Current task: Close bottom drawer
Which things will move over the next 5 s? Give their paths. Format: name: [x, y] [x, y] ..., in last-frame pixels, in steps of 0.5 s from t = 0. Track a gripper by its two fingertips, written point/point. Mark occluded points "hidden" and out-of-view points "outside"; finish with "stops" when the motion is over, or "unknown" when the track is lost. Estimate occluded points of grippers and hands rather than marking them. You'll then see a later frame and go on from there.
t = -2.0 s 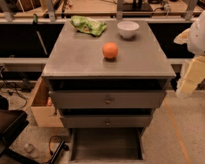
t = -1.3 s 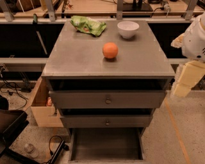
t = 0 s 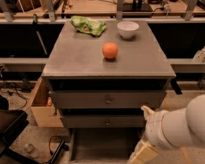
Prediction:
white gripper with yellow fingers: [142, 107]/[129, 163] [140, 114]/[127, 163] [139, 120]/[127, 163] [139, 125]/[130, 163] [142, 129]/[138, 163] [140, 135]/[136, 163] [135, 153]/[131, 163] outside outside outside outside

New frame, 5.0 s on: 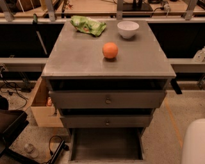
gray bottom drawer: [107, 147] [107, 147] [107, 147] [107, 146] [106, 144] [106, 143] [106, 140] [106, 139] stops
white gripper with yellow fingers: outside outside outside outside outside [112, 162]/[112, 163] [108, 158]/[108, 160] [107, 157]/[107, 159] [106, 156]/[106, 158] stops

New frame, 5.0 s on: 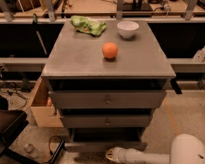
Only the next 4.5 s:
gray bottom drawer: [106, 137] [106, 137] [106, 137] [106, 137] [106, 134] stops
white gripper with yellow fingers: [106, 155]/[106, 157] [106, 155]/[106, 157] [106, 154]/[106, 157] [106, 151]/[105, 162] [106, 143]/[105, 163] [106, 146]/[105, 162] [106, 153]/[106, 157] [110, 151]/[109, 153] [109, 146]/[109, 148] [108, 141]/[108, 143]

